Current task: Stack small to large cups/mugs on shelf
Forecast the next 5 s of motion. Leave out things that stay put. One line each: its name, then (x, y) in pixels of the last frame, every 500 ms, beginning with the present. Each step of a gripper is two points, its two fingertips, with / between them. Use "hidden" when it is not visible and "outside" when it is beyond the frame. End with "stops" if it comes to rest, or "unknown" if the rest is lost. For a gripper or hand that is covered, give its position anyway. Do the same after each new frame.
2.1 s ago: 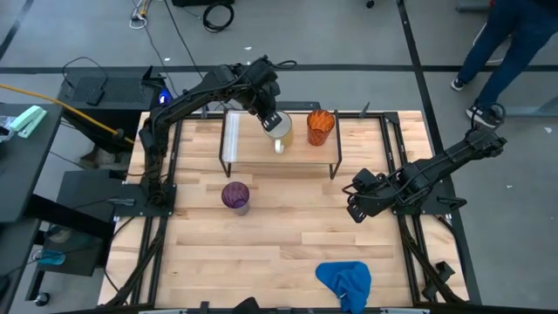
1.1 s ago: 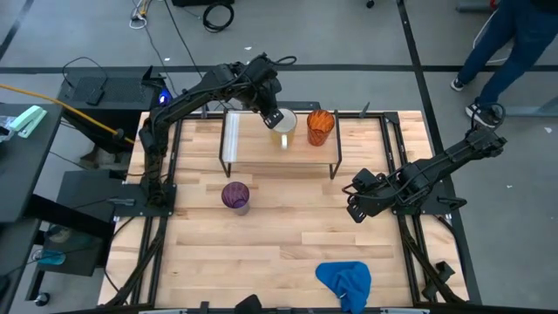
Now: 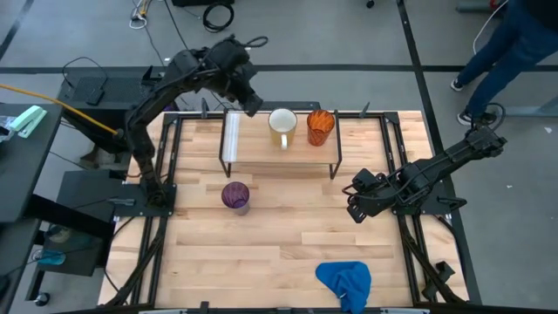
purple plastic tumbler: (236, 198) (236, 198) (236, 198) (236, 198) (236, 198) (236, 198) (236, 198) (236, 198) (236, 198) (240, 192) (239, 155)
robot's left gripper: (255, 99)/(258, 102) (250, 138)/(252, 141) (250, 188)/(251, 190) (232, 215)/(233, 215) (209, 193)/(211, 195) (223, 177)/(228, 181) (224, 184)/(229, 188) (227, 186)/(231, 190) (228, 187)/(230, 189) (234, 186)/(234, 186) (225, 143)/(225, 143)

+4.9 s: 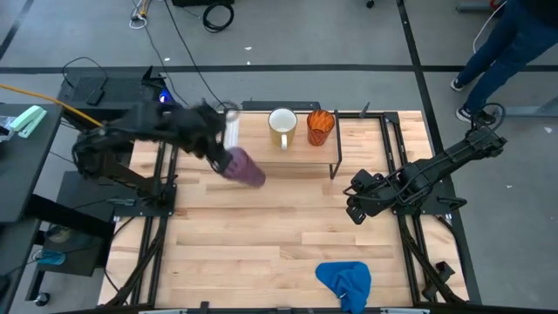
purple plastic tumbler: (242, 167) (227, 104) (233, 111) (240, 119) (242, 120) (242, 121) (242, 122) (243, 122) stops
robot's left gripper: (228, 157)/(228, 157) (206, 99)/(207, 99) (216, 102)/(216, 102) (228, 109)/(229, 109) (230, 109)/(230, 109) (230, 109)/(230, 110) (230, 110)/(231, 110) (231, 111)/(231, 111) (233, 112)/(233, 112) stops

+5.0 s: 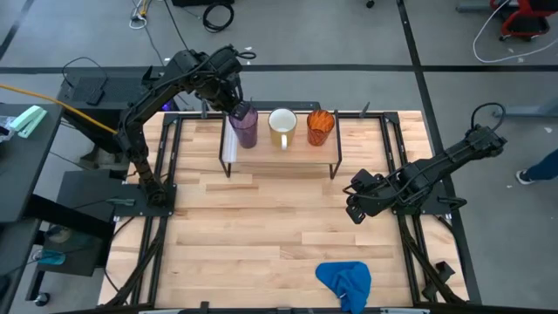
robot's left gripper: (233, 113)/(235, 114) (232, 112)/(236, 114) (230, 107)/(234, 109) (211, 96)/(215, 99) (188, 105)/(191, 109) (166, 107)/(168, 111) (174, 123)/(175, 127) (184, 139)/(183, 144) (182, 144)/(181, 150) (181, 140)/(180, 146) (181, 133)/(181, 138)
robot's right gripper: (349, 203)/(350, 201) (349, 203)/(350, 201) (349, 203)/(350, 201) (349, 203)/(351, 201) (350, 207)/(352, 205) (353, 212)/(354, 210) (343, 212)/(343, 210) (366, 169)/(365, 167) (390, 156)/(387, 153) (416, 138)/(413, 135) (431, 127)/(428, 124)

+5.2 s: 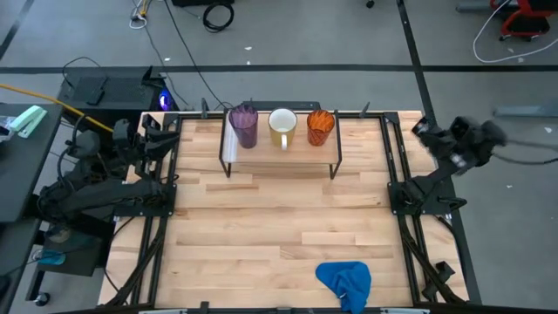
robot's left gripper: (181, 133)/(181, 138) (158, 133)/(158, 138) (159, 134)/(159, 139) (159, 134)/(159, 139) (159, 134)/(159, 139) (158, 134)/(159, 139) (180, 138)/(180, 143) (192, 142)/(192, 146) (201, 147)/(201, 151) (206, 149)/(206, 154) (212, 155)/(212, 158)
robot's right gripper: (422, 135)/(419, 132) (422, 134)/(420, 132) (409, 143)/(407, 140) (391, 136)/(391, 133) (409, 111)/(409, 109) (404, 119)/(404, 116) (388, 136)/(387, 133) (376, 146)/(375, 144) (372, 150)/(371, 147) (365, 154)/(364, 152) (357, 160)/(356, 158)

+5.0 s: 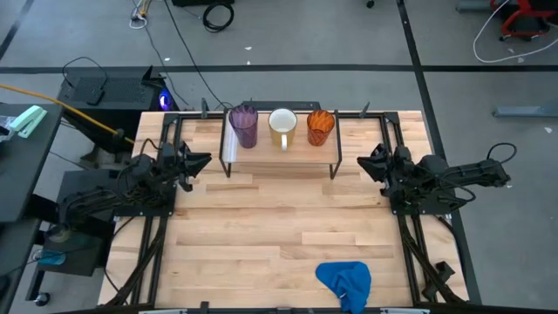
robot's right gripper: (357, 160)/(356, 158) (349, 167)/(349, 164) stops

